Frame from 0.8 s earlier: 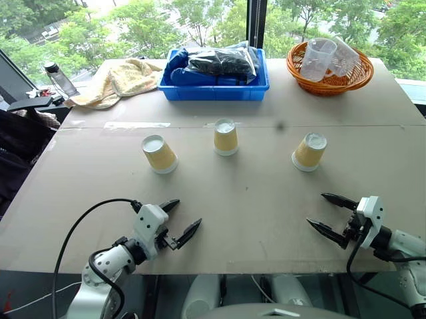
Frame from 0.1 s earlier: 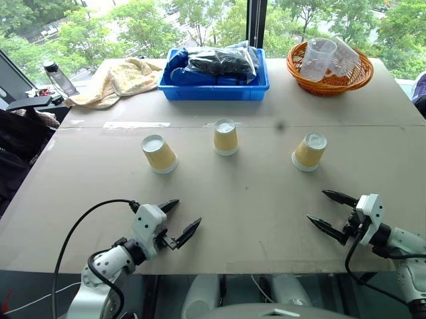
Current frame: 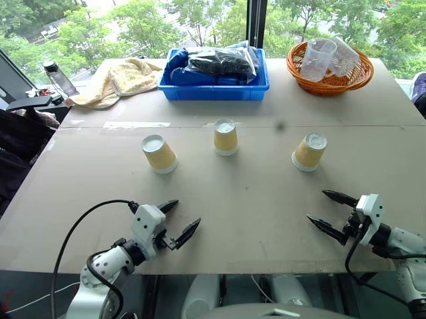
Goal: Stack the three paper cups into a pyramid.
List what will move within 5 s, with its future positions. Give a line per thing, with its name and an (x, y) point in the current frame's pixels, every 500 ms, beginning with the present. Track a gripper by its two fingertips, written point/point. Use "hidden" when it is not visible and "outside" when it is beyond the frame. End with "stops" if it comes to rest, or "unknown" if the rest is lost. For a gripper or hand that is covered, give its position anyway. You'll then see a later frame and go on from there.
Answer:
yellow paper cup: (160, 154) (160, 154) (160, 154) (158, 150) (209, 178) (232, 203) (232, 207) (230, 204) stops
left gripper: (178, 200)/(201, 218) (164, 173)/(189, 186) (149, 145)/(176, 155) (146, 139)/(172, 144) (202, 164)/(221, 179) (227, 185)/(242, 209) (223, 181)/(236, 210) (207, 156)/(223, 183) (186, 118)/(210, 132) (215, 124)/(233, 138) (223, 126)/(242, 134)
right gripper: (322, 191)/(306, 215) (314, 178)/(300, 207) (306, 166)/(295, 198) (305, 163)/(293, 195) (315, 172)/(302, 204) (318, 182)/(308, 216) (319, 180)/(310, 216) (317, 171)/(307, 207) (317, 163)/(305, 196) (317, 162)/(304, 194) (321, 167)/(307, 200)

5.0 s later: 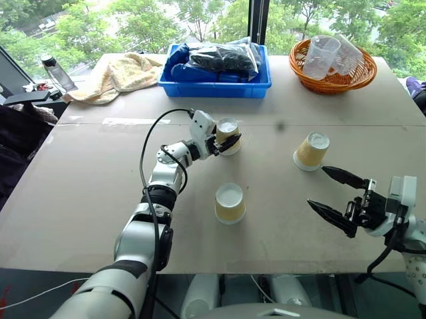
yellow paper cup: (230, 204) (230, 204) (230, 204) (234, 205) (239, 206) stops
yellow paper cup: (228, 137) (229, 139) (200, 189) (203, 195) (207, 198) (208, 201) (207, 202) stops
yellow paper cup: (310, 152) (310, 152) (310, 152) (310, 152) (310, 152) (310, 152) (309, 151) (309, 150) (308, 150) (271, 161) (224, 177)
left gripper: (223, 126)/(242, 134) (225, 130)/(242, 136) (198, 173)/(214, 191) (200, 179)/(217, 198) (206, 178)/(221, 208) (203, 179)/(213, 213) (193, 169)/(200, 203) (182, 156)/(186, 191) (170, 143)/(173, 179) (160, 148)/(161, 184) (152, 157)/(148, 193)
right gripper: (321, 167)/(307, 200) (323, 167)/(308, 199) (321, 167)/(308, 201) (318, 165)/(307, 199) (316, 166)/(305, 200) (315, 169)/(306, 204) (317, 160)/(304, 189) (319, 147)/(301, 168) (321, 134)/(298, 147) (281, 143)/(264, 161) (232, 152)/(219, 183)

